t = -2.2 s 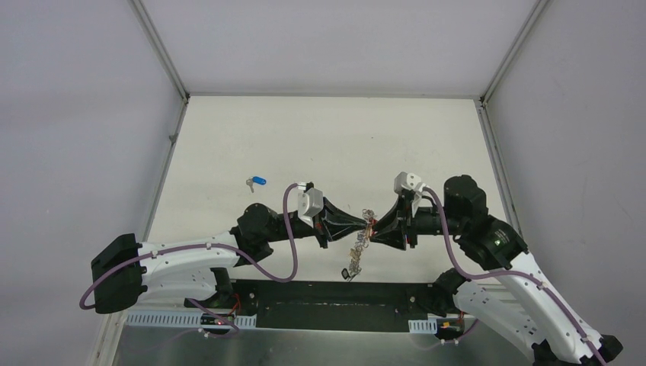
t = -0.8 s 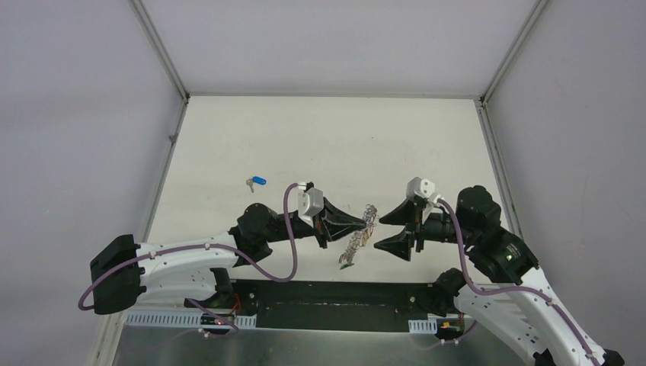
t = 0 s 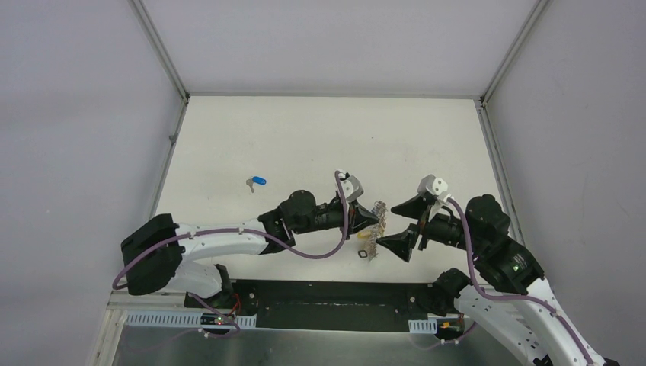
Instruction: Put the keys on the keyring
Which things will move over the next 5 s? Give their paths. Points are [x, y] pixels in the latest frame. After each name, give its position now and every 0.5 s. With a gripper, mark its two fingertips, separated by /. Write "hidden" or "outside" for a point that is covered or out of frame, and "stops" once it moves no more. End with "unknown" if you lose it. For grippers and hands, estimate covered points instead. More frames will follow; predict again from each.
metal keyring disc with tagged keys: [374, 232] [359, 242] [336, 240] stops
robot's left gripper: [379, 217]/[379, 217] [342, 226]/[342, 226] [303, 215]/[323, 228] [289, 214]/[317, 223] [296, 233]/[324, 229] [301, 248]/[323, 238] [308, 246]/[323, 238] [318, 236]/[330, 233] [301, 240]/[319, 235] [307, 248]/[322, 240] [307, 245]/[320, 237]
robot's right gripper: [376, 238]/[390, 210] [374, 239]/[388, 214] [377, 225]/[398, 212] [377, 228]/[403, 226] [372, 231]/[398, 231] [347, 222]/[371, 223] [342, 224]/[362, 225] [348, 244]/[362, 248] [351, 231]/[366, 237] [353, 228]/[368, 233] [349, 212]/[361, 217]

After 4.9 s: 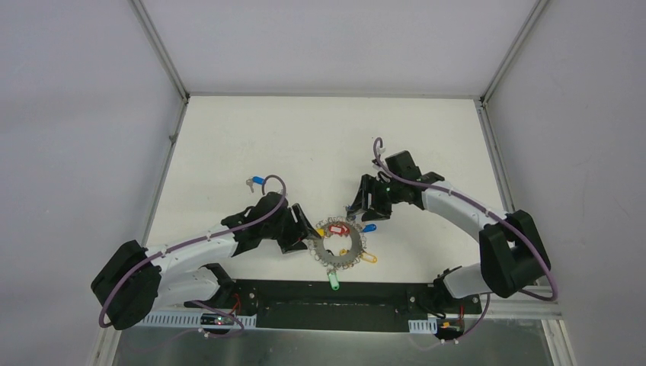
metal keyring disc with tagged keys: [337, 244] [337, 244] [337, 244] [337, 244] [337, 244] [341, 237] [345, 230] [346, 232] [348, 240] [350, 246] [354, 246]
robot's left gripper: [308, 245]/[321, 236] [303, 246]/[317, 239] [302, 250]/[316, 243] [302, 252]/[316, 245] [302, 252]/[316, 245] [301, 240]/[315, 234] [302, 207]/[315, 209] [331, 200]/[335, 212] [346, 219]/[346, 227] [348, 222]/[347, 229] [354, 233]/[353, 239]
robot's right gripper: [349, 213]/[361, 218] [352, 214]/[360, 217] [354, 216]/[360, 218] [352, 221]/[357, 222] [354, 221]/[354, 221] [352, 213]/[352, 213] [351, 206]/[351, 206] [352, 216]/[352, 216] [353, 220]/[353, 220] [358, 229]/[358, 229] [358, 233]/[358, 233]

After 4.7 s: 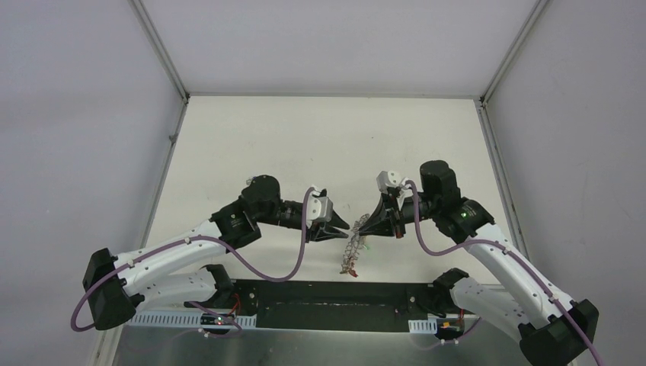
robot's left gripper: [351, 228]/[350, 234] [353, 231]/[353, 237] [352, 229]/[352, 236] [350, 222]/[352, 233] [345, 226]/[346, 236] [351, 245]/[351, 254] [350, 235]/[351, 246] [338, 232]/[344, 240] [349, 234]/[353, 234] [351, 224]/[357, 226] [352, 228]/[357, 229]
robot's right gripper: [359, 232]/[359, 232] [358, 232]/[358, 232] [356, 230]/[356, 230] [356, 231]/[356, 231] [357, 231]/[357, 231] [357, 231]/[357, 231] [357, 231]/[357, 231] [356, 222]/[356, 222] stops

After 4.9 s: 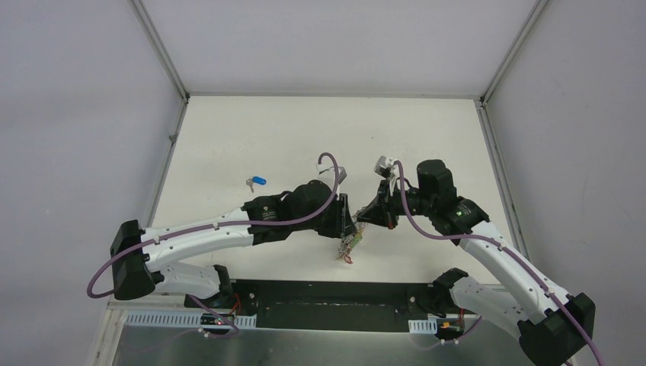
metal keyring disc with tagged keys: [351, 236] [348, 236] [345, 237] [343, 236] [342, 233] [343, 232] [342, 237] [353, 244] [359, 254] stops
robot's left gripper: [351, 228]/[357, 229] [355, 228]/[355, 228] [351, 223]/[351, 223] [348, 221]/[348, 221] [346, 216]/[346, 216] [346, 218]/[346, 218] [341, 222]/[344, 223] [341, 225]/[346, 226] [319, 229]/[337, 232] [319, 242]/[332, 240] [316, 241]/[326, 238]
robot's right gripper: [357, 217]/[357, 217] [358, 219]/[358, 219] [356, 222]/[362, 210] [360, 212]/[367, 212] [357, 216]/[360, 221] [362, 217]/[370, 216] [363, 227]/[370, 215] [358, 232]/[365, 215] [356, 224]/[368, 212] [354, 228]/[367, 226] [356, 231]/[369, 230]

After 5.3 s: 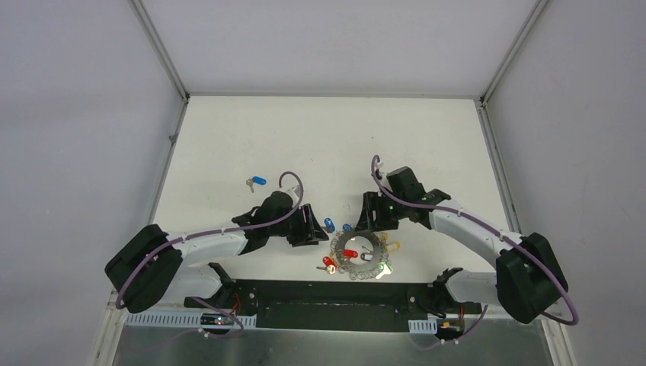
robot's left gripper: [320, 240]/[329, 237] [326, 240]/[333, 238] [328, 240]/[334, 238] [328, 239]/[334, 237] [328, 239]/[334, 237] [328, 238]/[334, 236] [327, 238]/[333, 236] [322, 235]/[328, 234] [322, 214]/[327, 217] [318, 210]/[326, 213] [311, 231]/[319, 229]
robot's right gripper: [356, 229]/[370, 229] [366, 230]/[376, 230] [372, 233]/[380, 233] [370, 222]/[375, 222] [365, 226]/[368, 226] [367, 230]/[370, 229] [367, 230]/[368, 230] [364, 222]/[364, 222] [359, 224]/[359, 224] [353, 227]/[360, 222] [350, 220]/[359, 219]

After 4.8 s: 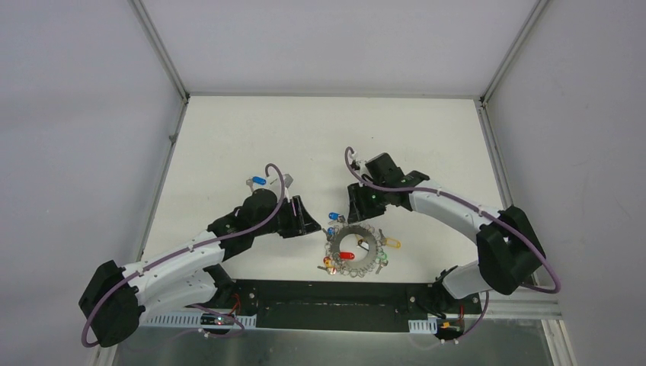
robot's left gripper: [313, 227]/[321, 226] [309, 236]/[317, 232] [313, 244]/[320, 240] [325, 244]/[332, 241] [329, 242]/[335, 239] [316, 235]/[321, 234] [311, 238]/[316, 237] [311, 241]/[317, 241] stops
robot's right gripper: [349, 221]/[358, 218] [357, 219]/[362, 218] [359, 219]/[366, 218] [356, 232]/[364, 231] [341, 238]/[347, 236] [334, 246]/[337, 245] [330, 240]/[333, 239] [331, 237]/[335, 235] [333, 228]/[338, 226] [329, 230]/[333, 228] [332, 233]/[335, 232]

